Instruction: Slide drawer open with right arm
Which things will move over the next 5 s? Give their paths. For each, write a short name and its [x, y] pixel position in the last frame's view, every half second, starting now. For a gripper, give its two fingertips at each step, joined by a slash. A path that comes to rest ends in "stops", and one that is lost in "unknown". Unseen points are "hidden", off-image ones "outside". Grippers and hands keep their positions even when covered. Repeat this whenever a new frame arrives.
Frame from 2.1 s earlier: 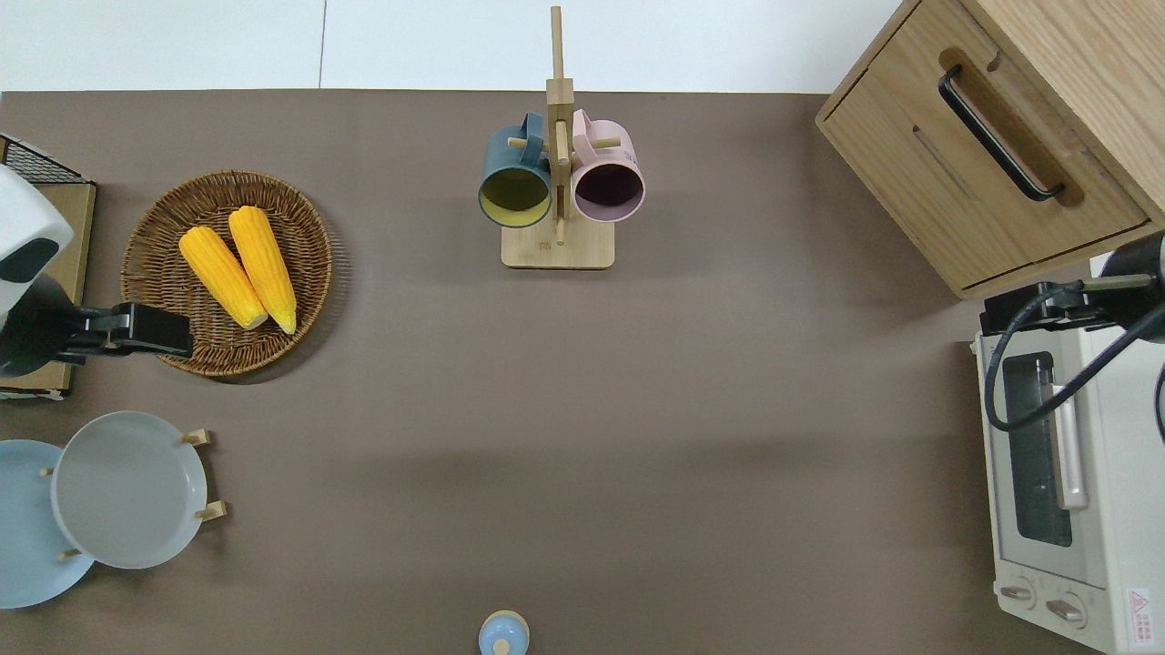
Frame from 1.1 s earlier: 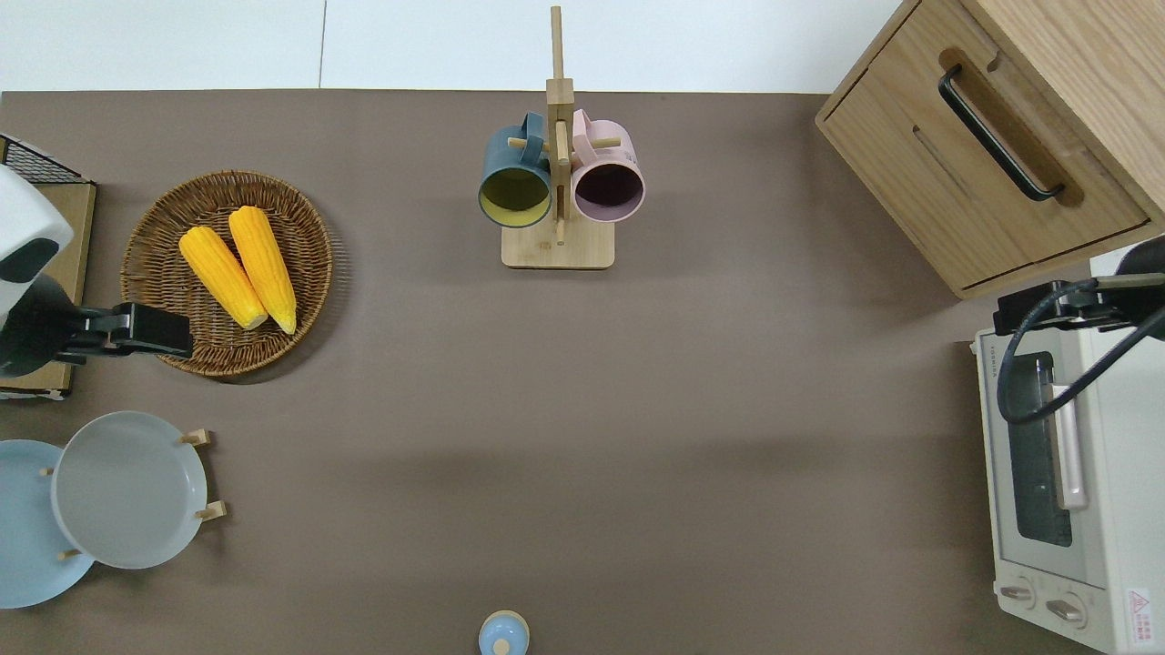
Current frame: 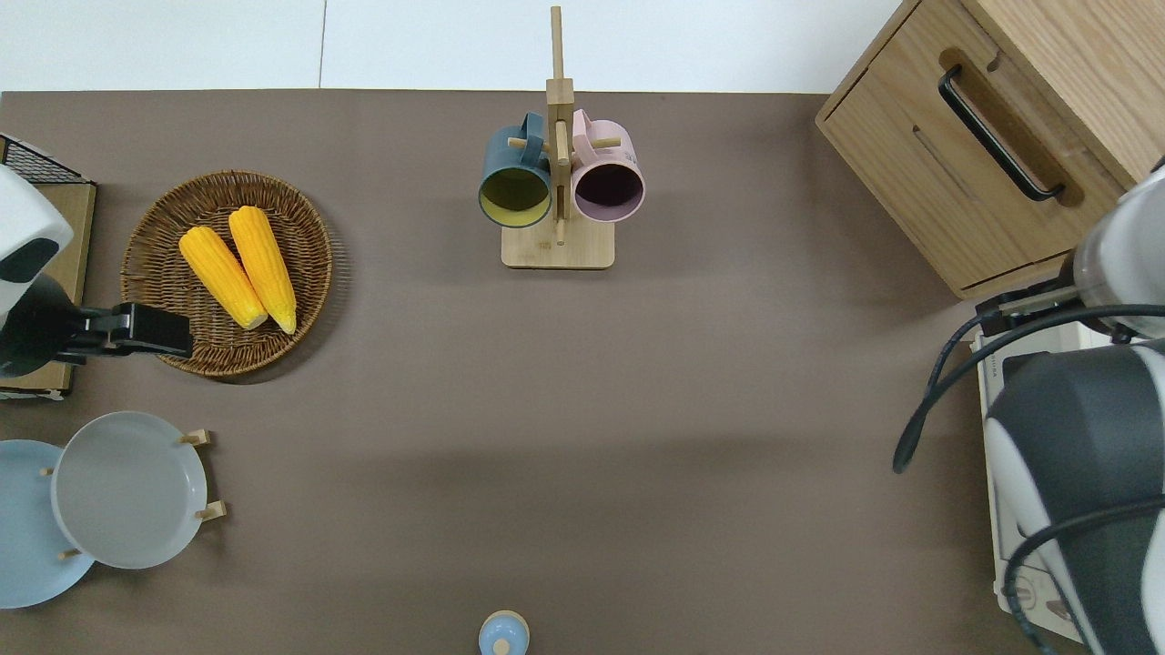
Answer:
robot's right gripper: [1136, 288]/[1018, 316] [1127, 264]/[1007, 307] [1092, 249]/[984, 291] [1076, 182]/[985, 236] [1046, 143]/[974, 201] [1042, 136]/[974, 184] [1046, 110]/[986, 161] [1021, 104]/[968, 155] [1020, 94]/[969, 144] [1029, 101]/[976, 144] [1018, 110]/[990, 134]

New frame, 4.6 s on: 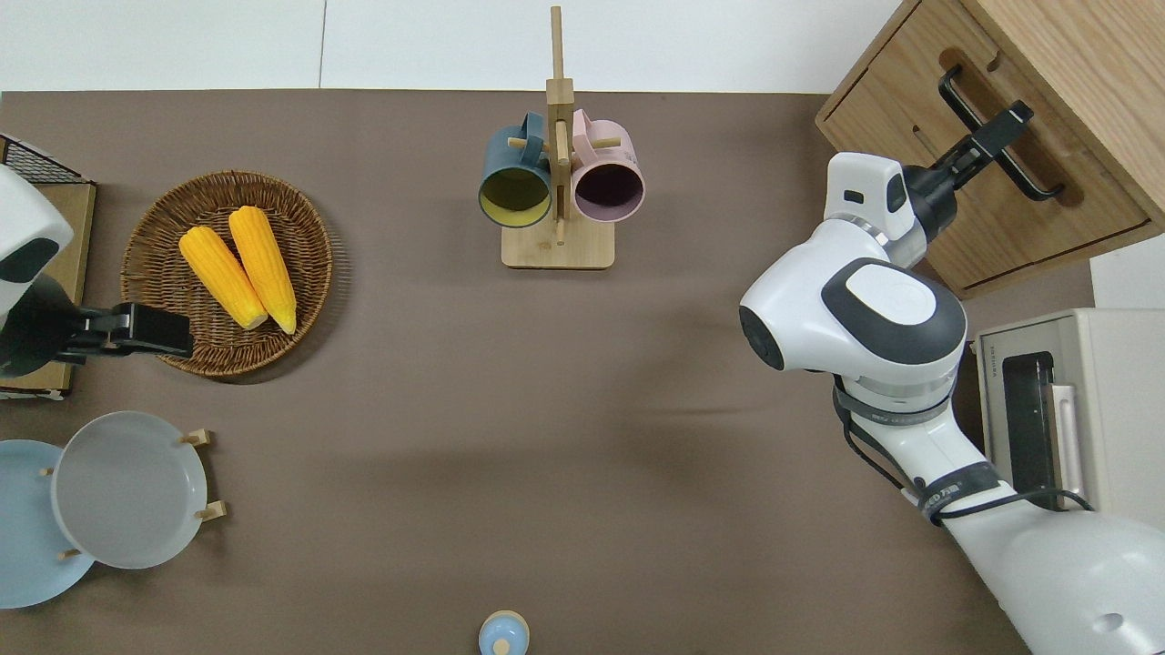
wooden drawer with black handle: [1116, 56] [1116, 56] [1116, 57] [1106, 64] [1080, 82] [1042, 107] [1012, 128] [981, 151] [954, 171] [938, 183] [930, 189]
small green carton: hidden hidden hidden hidden [1038, 138] [1004, 161] [974, 182] [946, 203] [921, 222] [905, 234] [898, 240]
robot's right gripper: [1031, 102]/[983, 142] [1014, 111]/[989, 133] [1007, 114]/[996, 122] [1000, 118]/[989, 126] [967, 142]/[957, 150] [929, 169]/[920, 176] [894, 193]/[886, 200] [861, 216]/[854, 222] [836, 236]/[829, 242] [814, 251]/[808, 256] [808, 255]/[802, 261]

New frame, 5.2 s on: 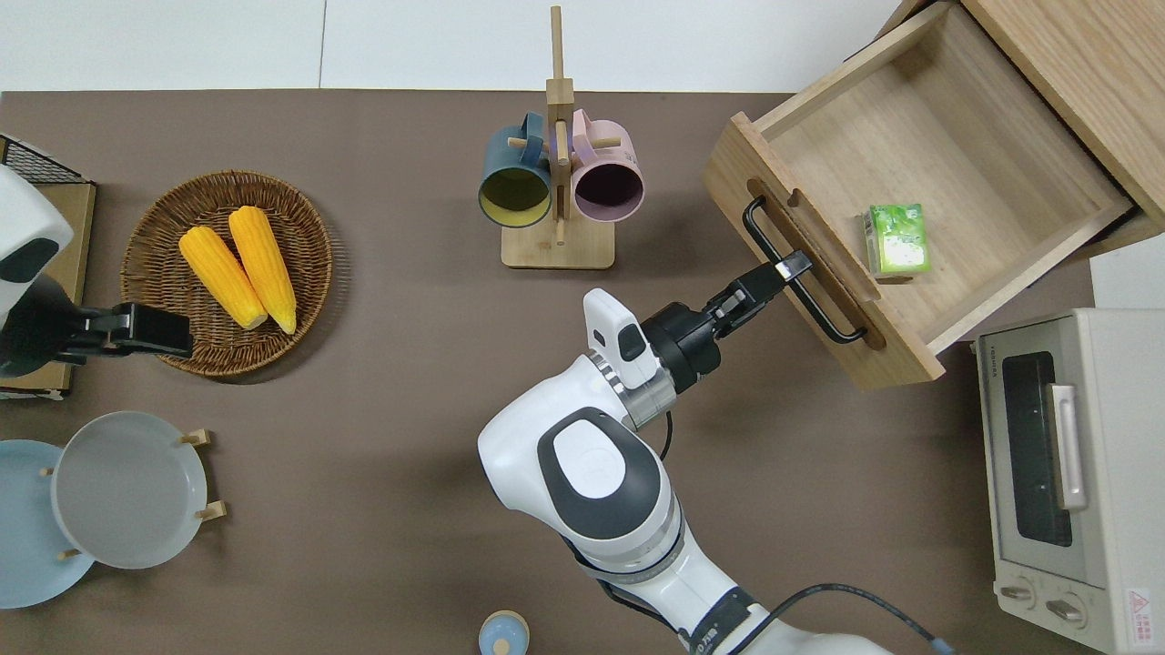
robot's right gripper: [809, 254]/[802, 262] [824, 241]/[788, 269] [813, 254]/[765, 276] [794, 286]/[735, 304] [806, 315]/[732, 331] [870, 317]/[774, 337] [936, 325]/[821, 338] [1015, 331]/[898, 335] [1077, 326]/[966, 328] [1069, 326]/[968, 326] [1079, 316]/[985, 324]

